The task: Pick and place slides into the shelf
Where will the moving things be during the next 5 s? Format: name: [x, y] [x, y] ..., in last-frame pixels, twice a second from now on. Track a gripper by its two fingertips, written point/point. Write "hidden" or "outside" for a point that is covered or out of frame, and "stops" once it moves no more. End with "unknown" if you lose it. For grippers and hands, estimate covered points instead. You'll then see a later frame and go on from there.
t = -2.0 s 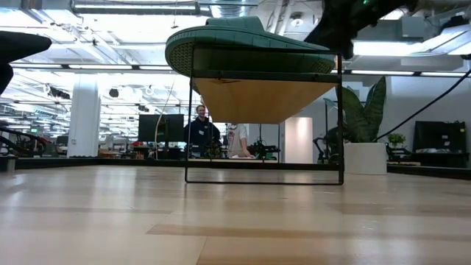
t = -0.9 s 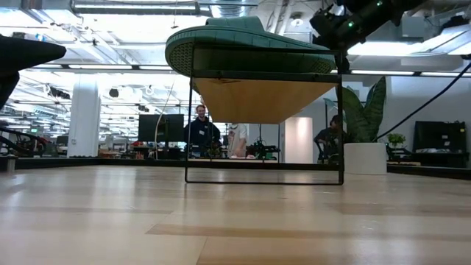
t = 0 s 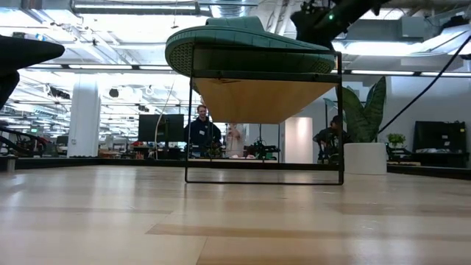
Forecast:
robot's left gripper: [63, 45]/outside [68, 50]/[45, 2] [74, 59]/[63, 25] [74, 70]/[63, 35] [76, 75]/[71, 42] [77, 76]/[72, 44] [77, 3]/outside outside outside [196, 14]/outside [213, 19]/[211, 7]
robot's right gripper: [286, 61]/[290, 63] [301, 53]/[306, 56] [297, 55]/[302, 58] [292, 76]/[297, 79] [289, 83]/[294, 86] [290, 84]/[294, 87] [290, 78]/[294, 81] [319, 26]/[322, 31] [336, 31]/[339, 37] [334, 35]/[337, 41] [336, 39]/[340, 44]

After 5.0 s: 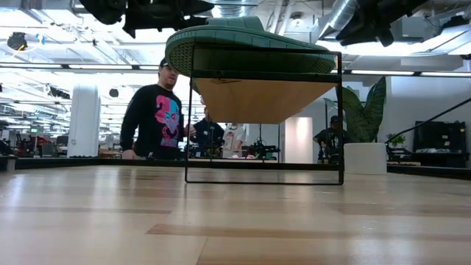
robot's left gripper: [213, 19]/[211, 7] [219, 29]/[218, 29] [231, 56]/[229, 56] [241, 59]/[238, 54] [251, 65]/[249, 57] [252, 81]/[253, 74] [253, 93]/[254, 87] [251, 95]/[252, 92] [252, 94]/[254, 89] [257, 91]/[259, 87] [250, 95]/[251, 92]
robot's right gripper: [336, 39]/[340, 44] [335, 47]/[340, 51] [338, 55]/[344, 59] [341, 58]/[347, 61] [342, 58]/[348, 61] [343, 60]/[350, 63] stops

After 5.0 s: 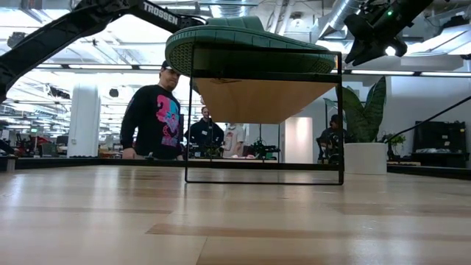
robot's left gripper: [250, 95]/[251, 92] [248, 97]/[248, 94] [251, 98]/[251, 96] [254, 100]/[254, 98] [256, 99]/[257, 98] [257, 99]/[257, 98] [256, 99]/[256, 99] [255, 100]/[255, 100] stops

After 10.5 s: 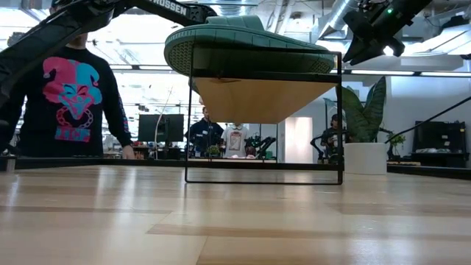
robot's left gripper: [250, 103]/[250, 103] [249, 102]/[249, 102] [251, 102]/[251, 102] [251, 105]/[251, 105] [251, 105]/[251, 105] [249, 107]/[249, 108] [246, 106]/[246, 108] [240, 102]/[240, 104] [232, 79]/[232, 82] [233, 60]/[232, 56] [231, 61]/[228, 53]

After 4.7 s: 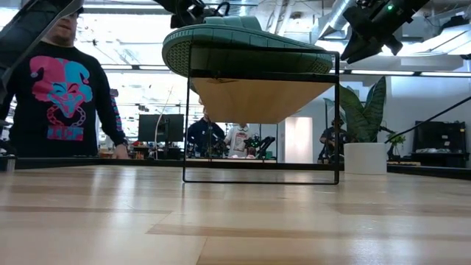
robot's left gripper: [231, 64]/[229, 58] [235, 56]/[232, 49] [236, 55]/[235, 52] [233, 62]/[233, 62] [235, 65]/[235, 65] [226, 79]/[226, 79] [206, 87]/[206, 87] [198, 100]/[198, 100] [198, 91]/[198, 91] [203, 93]/[203, 93] [206, 96]/[206, 96]
robot's right gripper: [341, 60]/[347, 62] [342, 61]/[348, 63] [343, 61]/[349, 64] [350, 53]/[356, 56] [350, 54]/[356, 56] [351, 55]/[357, 58] stops

